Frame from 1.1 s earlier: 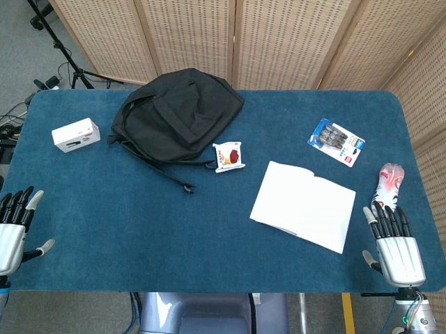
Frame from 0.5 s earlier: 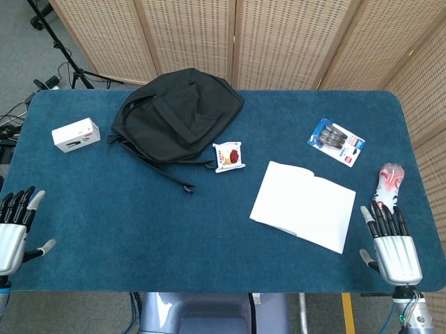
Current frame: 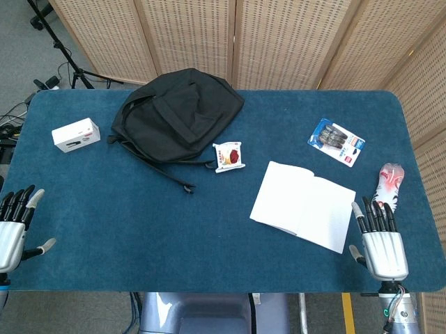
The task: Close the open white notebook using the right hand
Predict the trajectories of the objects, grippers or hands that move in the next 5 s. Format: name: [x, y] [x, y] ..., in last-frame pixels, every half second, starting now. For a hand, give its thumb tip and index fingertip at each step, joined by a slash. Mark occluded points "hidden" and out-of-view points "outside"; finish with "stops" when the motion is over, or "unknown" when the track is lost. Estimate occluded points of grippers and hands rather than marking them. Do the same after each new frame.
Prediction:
right robot hand: [351, 246]/[353, 202] [327, 246]/[332, 203] [305, 244]/[310, 202] [292, 243]/[297, 200] [281, 241]/[285, 198] [278, 237]/[282, 195] [276, 234]/[280, 193] [275, 232]/[280, 192] [276, 231]/[280, 192] stops

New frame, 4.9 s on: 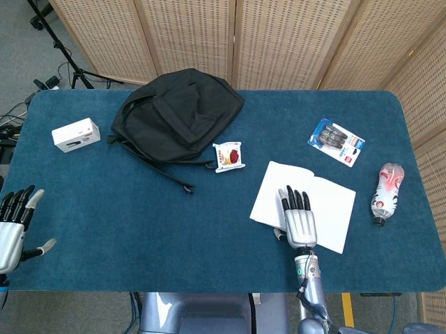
white notebook with yellow stripe: [303, 206] [305, 204] [308, 200] [314, 195] [321, 193] [327, 193] [329, 193] [330, 196] [330, 200] [329, 201] [329, 204]
right robot hand: [275, 229]/[280, 189] [277, 225]/[283, 188] [282, 219]/[285, 186] [287, 214]/[289, 185] [294, 212]/[301, 182] [299, 210]/[311, 180] [306, 208]/[323, 178] [316, 208]/[335, 179] [329, 212]/[345, 184] [339, 212]/[357, 183] [348, 213]/[367, 183]

